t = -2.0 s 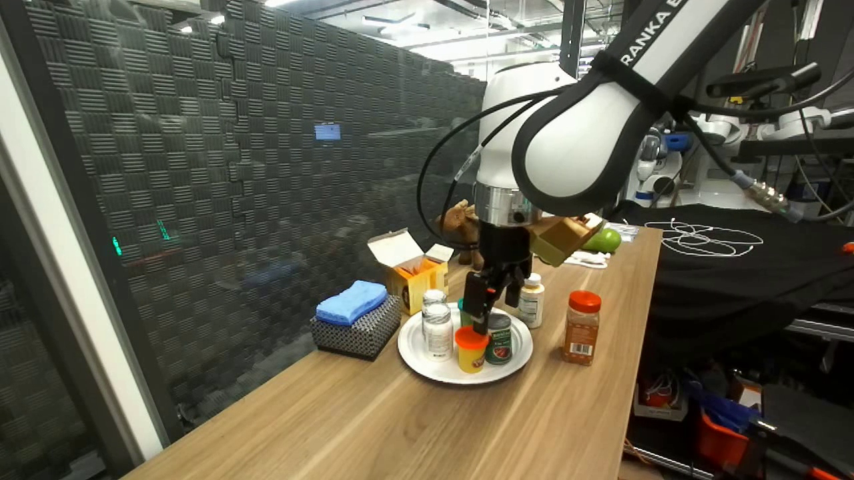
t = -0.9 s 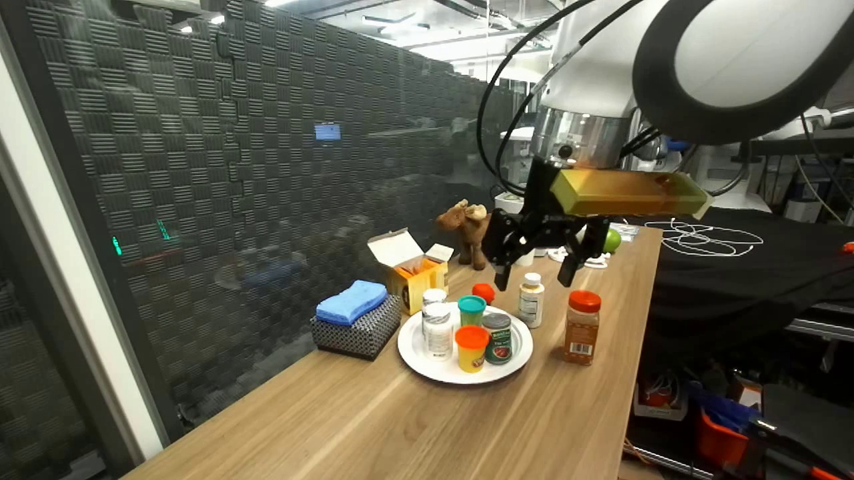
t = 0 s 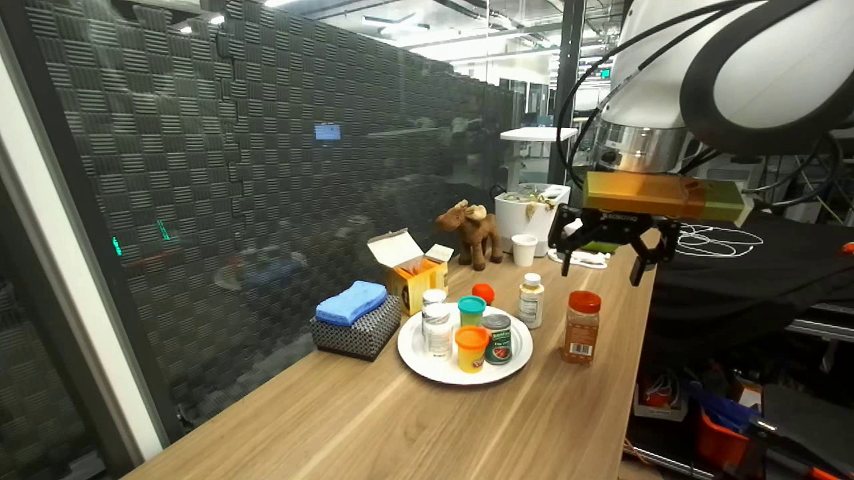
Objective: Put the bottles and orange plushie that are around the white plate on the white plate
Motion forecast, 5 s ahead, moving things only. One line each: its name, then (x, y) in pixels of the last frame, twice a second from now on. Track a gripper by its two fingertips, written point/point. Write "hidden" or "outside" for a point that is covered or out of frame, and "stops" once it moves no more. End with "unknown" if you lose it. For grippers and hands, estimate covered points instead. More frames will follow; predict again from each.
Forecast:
spice bottle with red lid: (582, 328) (582, 328) (582, 328) (581, 325) (580, 322) (565, 303) (532, 266) (491, 262) (465, 274) (461, 282) (470, 287)
gripper: (630, 282)/(566, 274) (637, 300)/(572, 294) (623, 299)/(562, 294) (617, 308)/(558, 304) (600, 314)/(568, 312) (589, 292)/(557, 292) (547, 252)/(517, 254) (509, 246)/(481, 249) (476, 268)/(448, 270) (472, 270)/(444, 273) (486, 276)/(459, 280)

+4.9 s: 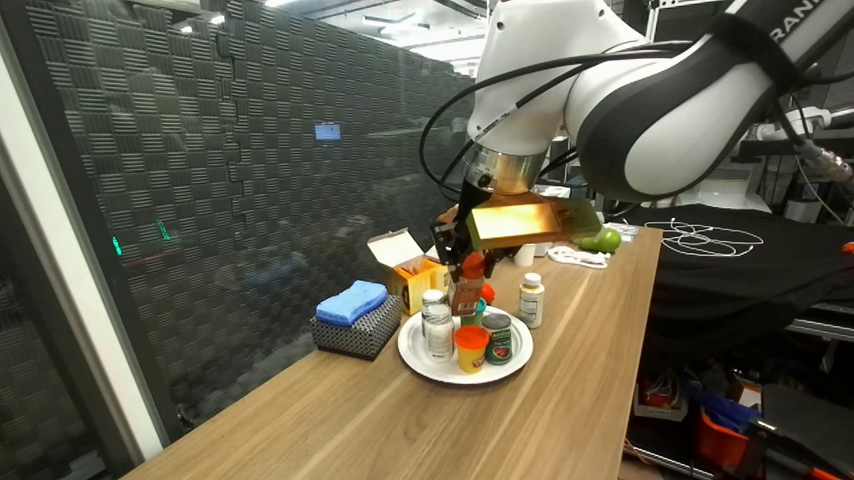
spice bottle with red lid: (468, 285) (471, 289) (466, 290) (464, 295) (467, 302) (473, 309) (467, 315) (461, 319) stops
gripper: (482, 274)/(455, 278) (486, 278)/(459, 282) (480, 278)/(452, 282) (478, 281)/(450, 286) (480, 287)/(452, 294) (488, 294)/(460, 300) (480, 300)/(453, 305) (475, 305)/(448, 310) (478, 301)/(441, 309) (477, 261)/(422, 268) (511, 244)/(454, 246)

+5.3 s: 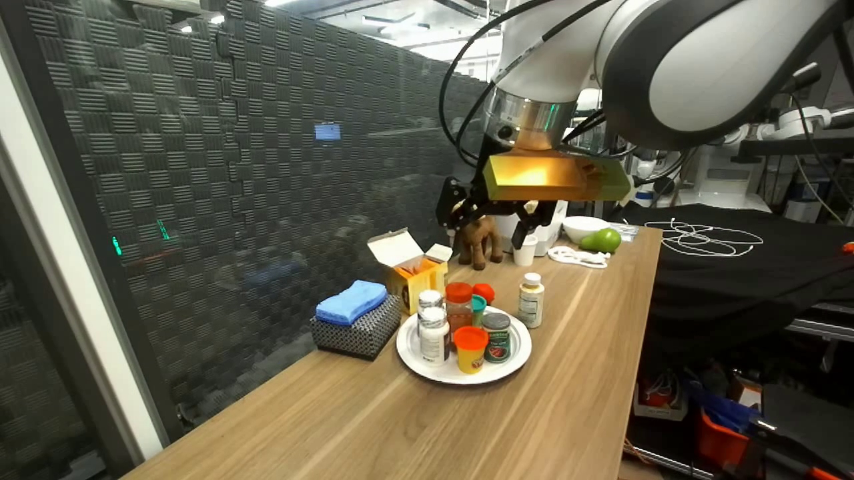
small yellowish pill bottle with white cap: (531, 301) (531, 301) (531, 301) (531, 301) (531, 301) (531, 301) (529, 300) (523, 284) (516, 282) (507, 294) (502, 303)
gripper: (512, 245)/(455, 247) (527, 249)/(472, 250) (554, 242)/(502, 245) (552, 260)/(502, 264) (555, 271)/(505, 273) (545, 278)/(517, 279) (538, 282)/(522, 282) (531, 258)/(515, 259) (529, 263)/(512, 265) (517, 272)/(500, 273) (512, 282)/(495, 284)

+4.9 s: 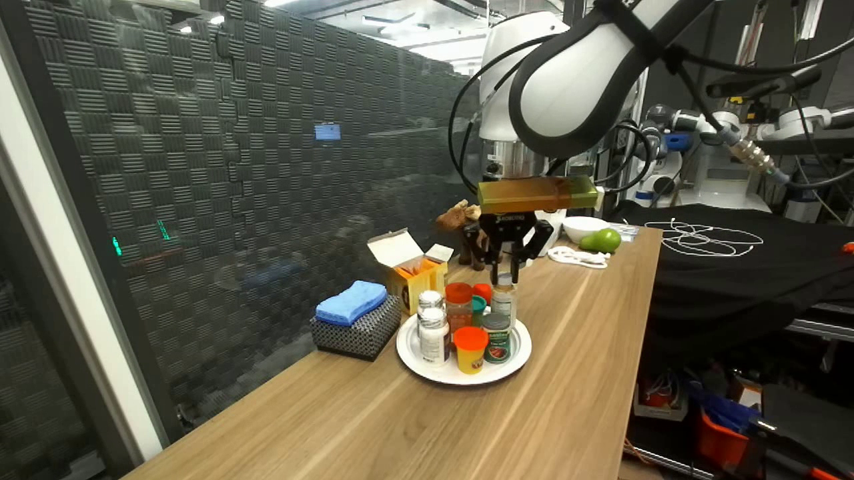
small yellowish pill bottle with white cap: (503, 303) (492, 306) (486, 308) stops
orange plushie: (483, 295) (483, 295) (483, 295) (483, 295) (483, 295) (483, 295) (483, 295) (483, 295) (483, 295) (488, 294) (503, 293)
gripper: (512, 280)/(496, 282) (501, 287)/(485, 288) (492, 284)/(476, 285) (490, 290)/(474, 292) (496, 278)/(462, 280) (516, 247)/(470, 247) (514, 274)/(469, 273) (507, 289)/(463, 288) (501, 298)/(465, 296) (495, 297)/(472, 296) (509, 277)/(485, 274)

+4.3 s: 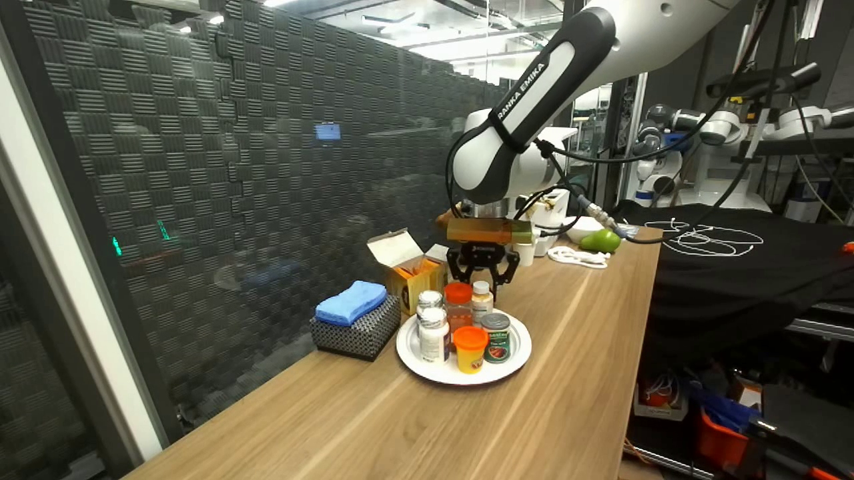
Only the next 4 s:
orange plushie: (483, 295) (498, 294) (513, 293) (527, 293) (526, 304) (521, 307) hidden hidden hidden
gripper: (494, 301)/(471, 299) (503, 282)/(481, 279) (525, 283)/(500, 278) (541, 300)/(516, 301) (538, 311)/(516, 316) (531, 313)/(510, 316) (529, 309)/(505, 311) (534, 302)/(499, 305) (552, 275)/(517, 287)

